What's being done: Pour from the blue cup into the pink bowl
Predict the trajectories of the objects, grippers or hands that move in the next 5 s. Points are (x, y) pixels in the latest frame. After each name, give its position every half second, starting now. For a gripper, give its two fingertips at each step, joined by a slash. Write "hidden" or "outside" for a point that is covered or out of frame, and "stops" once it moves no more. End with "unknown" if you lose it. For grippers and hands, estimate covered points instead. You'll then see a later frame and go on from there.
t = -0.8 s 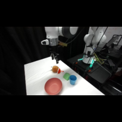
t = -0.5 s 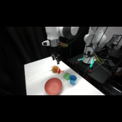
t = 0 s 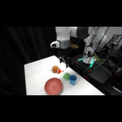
blue cup: (73, 80) (73, 80) (73, 80) (73, 80) (73, 80) (72, 80) (67, 74) (62, 68) (61, 72) (59, 77) (60, 79)
gripper: (61, 63)/(67, 67) (71, 69)/(79, 74) (72, 72)/(79, 77) (74, 76)/(81, 81) (75, 80)/(81, 84) (75, 82)/(75, 82) (69, 76)/(70, 76) (65, 69)/(65, 70) (59, 75)/(59, 75) (58, 78)/(59, 78) (62, 78)/(62, 78)

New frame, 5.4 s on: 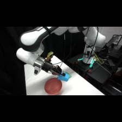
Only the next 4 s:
blue cup: (63, 77) (59, 73) (54, 70) (53, 70) (61, 72) (67, 72) (70, 77) (70, 81) (69, 82)
gripper: (65, 75)/(65, 75) (61, 76)/(61, 76) (56, 69)/(57, 69) (55, 71)/(55, 71) (63, 73)/(64, 74) (70, 73)/(70, 74) (74, 79)/(74, 80) (72, 84)/(72, 84) (71, 84)/(71, 85)

